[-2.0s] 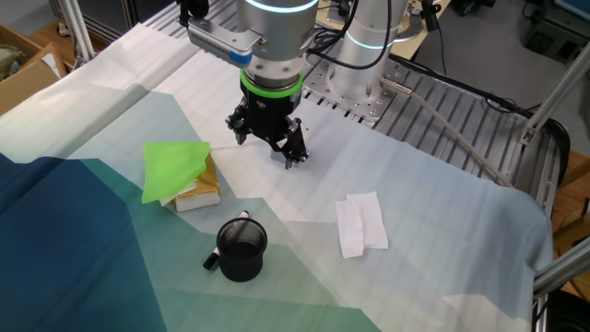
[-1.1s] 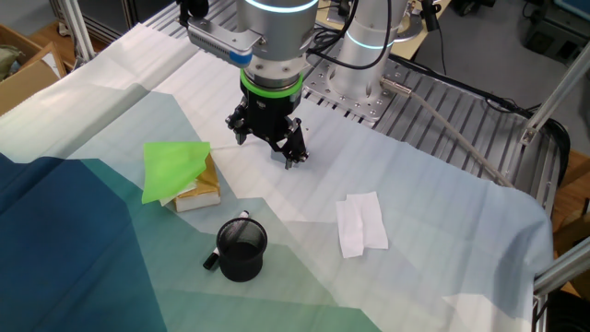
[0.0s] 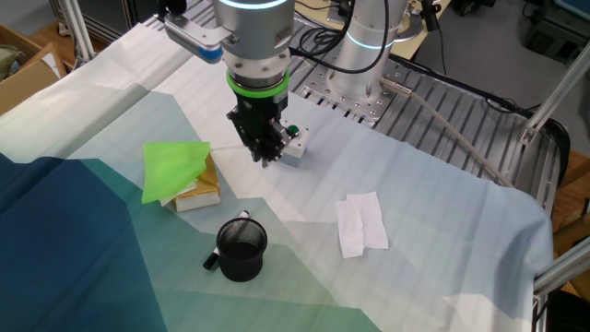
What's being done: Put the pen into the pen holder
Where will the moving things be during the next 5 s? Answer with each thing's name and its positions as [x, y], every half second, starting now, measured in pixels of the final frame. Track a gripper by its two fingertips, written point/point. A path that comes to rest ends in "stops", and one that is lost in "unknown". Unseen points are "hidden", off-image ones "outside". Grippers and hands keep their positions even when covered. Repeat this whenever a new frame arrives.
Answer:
gripper: [269, 165]/[258, 158] [264, 161]/[264, 161] [263, 165]/[263, 165] [263, 169]/[263, 169] [264, 171]/[264, 171] [261, 174]/[261, 174] [251, 181]/[251, 181] [250, 187]/[250, 187] [244, 194]/[244, 194] [242, 189]/[242, 189] [246, 184]/[246, 184]

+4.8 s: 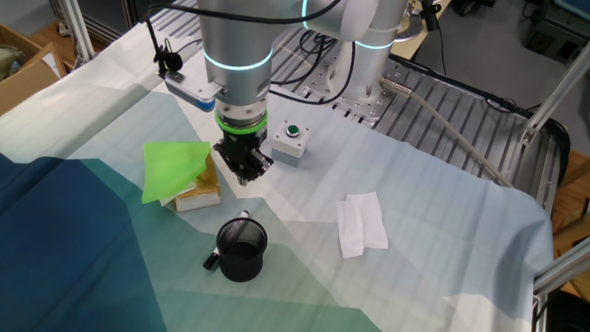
gripper: [246, 184]/[246, 184] [248, 186]/[248, 186] [248, 185]/[248, 185] [248, 186]/[248, 186] [248, 185]/[248, 185] [248, 184]/[248, 184] [247, 186]/[247, 186] [240, 189]/[240, 189] [232, 195]/[232, 195] [237, 199]/[237, 199] [239, 199]/[239, 199]

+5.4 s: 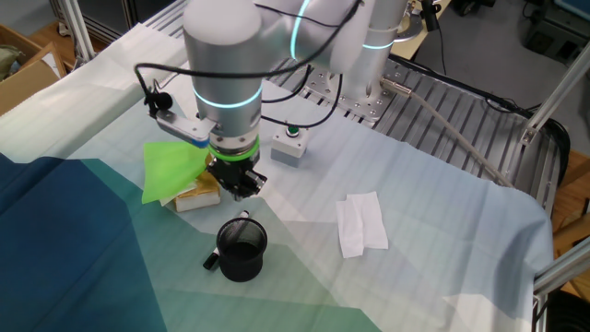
white marker pen with black cap: [226, 240] [226, 240] [226, 240] [226, 240] [226, 240] [226, 240] [226, 239] [228, 233] [235, 219] [237, 204] [230, 199]
gripper: [240, 199]/[240, 199] [249, 206]/[249, 206] [249, 208]/[249, 208] [250, 209]/[247, 207] [252, 212]/[245, 208] [252, 214]/[245, 210] [250, 215]/[245, 211] [254, 209]/[249, 206] [259, 196]/[254, 193] [262, 178]/[258, 175] [255, 179]/[250, 176]

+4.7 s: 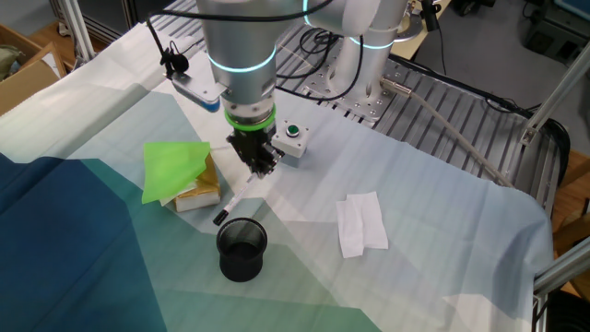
white marker pen with black cap: [236, 198] [226, 199] [224, 199] [223, 199] [223, 199] [225, 201] [227, 201] [229, 203] [233, 196] [244, 187] [252, 187]
gripper: [262, 176]/[258, 173] [253, 177]/[249, 174] [252, 179]/[248, 176] [252, 179]/[248, 176] [252, 178]/[248, 175] [252, 179]/[248, 177] [252, 178]/[248, 176] [253, 180]/[248, 177] [260, 170]/[255, 167] [272, 160]/[267, 157] [281, 158]/[276, 155]

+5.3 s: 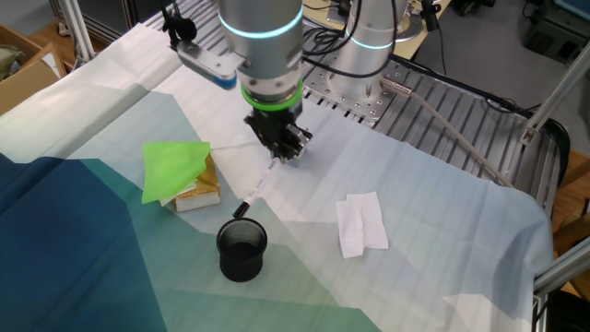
white marker pen with black cap: [257, 188] [259, 195] [259, 202] [258, 207] [253, 214] [251, 217] [248, 219] [246, 220] [242, 221] stops
gripper: [288, 160]/[283, 157] [290, 168]/[285, 165] [290, 172]/[285, 169] [288, 178]/[284, 175] [284, 185]/[279, 182] stops

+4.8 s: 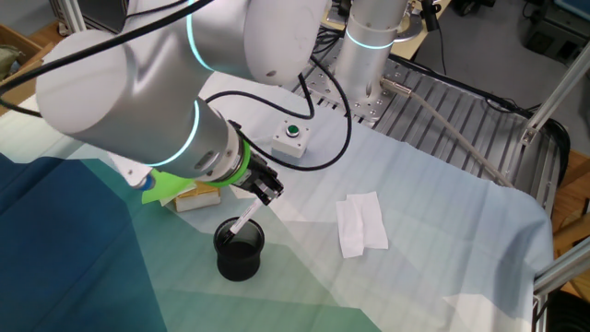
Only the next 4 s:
white marker pen with black cap: [241, 220] [237, 222] [237, 220] [235, 222] [236, 233] stops
gripper: [280, 186]/[276, 182] [278, 188]/[274, 183] [280, 186]/[277, 181] [277, 188]/[274, 183] [280, 187]/[275, 177] [285, 177]/[276, 161] [281, 153]/[281, 153] [271, 133]/[271, 133] [254, 122]/[254, 122]

